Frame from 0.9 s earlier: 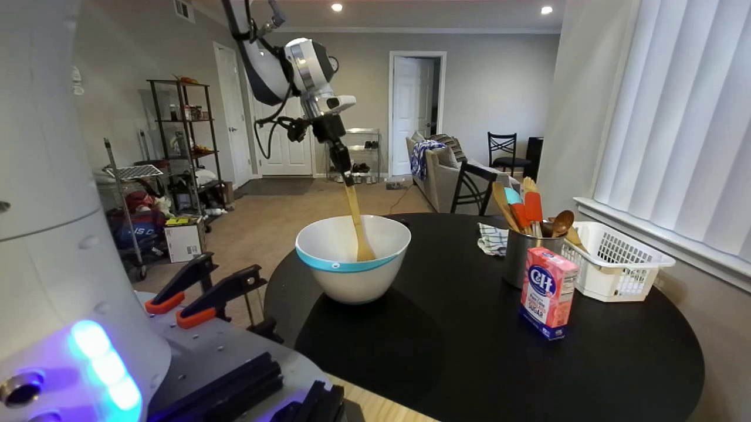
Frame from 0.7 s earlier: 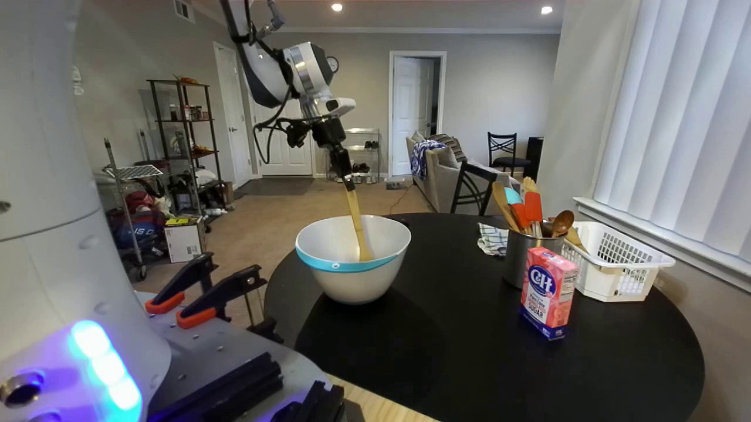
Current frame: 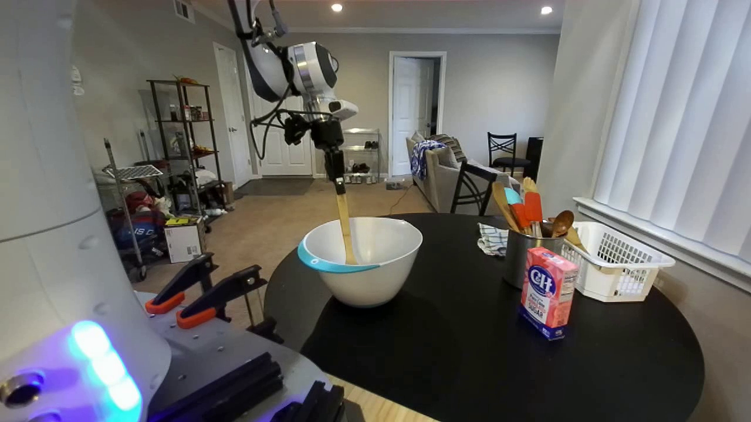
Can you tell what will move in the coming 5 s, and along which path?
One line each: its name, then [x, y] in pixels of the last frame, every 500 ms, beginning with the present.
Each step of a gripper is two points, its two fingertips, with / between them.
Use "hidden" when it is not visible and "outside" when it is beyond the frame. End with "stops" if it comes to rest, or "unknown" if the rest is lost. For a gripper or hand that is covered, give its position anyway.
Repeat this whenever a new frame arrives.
wooden spoon: [346, 232] [339, 227] [344, 226] [358, 228] [369, 230] [364, 230] [359, 228] [355, 225] [350, 222] [362, 221] [369, 223]
gripper: [342, 194]/[341, 195] [339, 189]/[338, 189] [345, 187]/[344, 187] [353, 185]/[353, 185] [362, 186]/[362, 186] [358, 186]/[358, 187] [344, 184]/[345, 184] [342, 180]/[342, 180] [348, 179]/[348, 179] [357, 178]/[356, 178] [359, 177]/[359, 177]

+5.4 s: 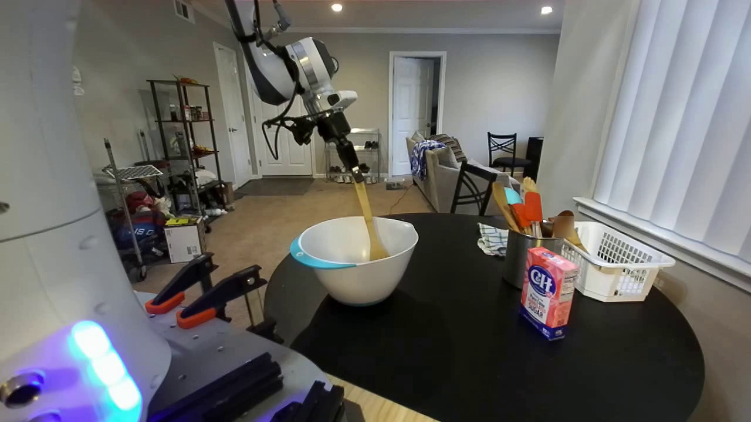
wooden spoon: [371, 226] [357, 232] [347, 230] [347, 226] [357, 227] [368, 227] [366, 230] [361, 233] [353, 236] stops
gripper: [361, 181]/[361, 182] [353, 195]/[353, 196] [341, 191]/[341, 191] [346, 185]/[346, 184] [352, 184]/[352, 184] [359, 187]/[359, 187] [362, 190]/[361, 190] [351, 197]/[351, 197] [332, 205]/[333, 204] [325, 209]/[325, 208] [324, 210]/[325, 209]

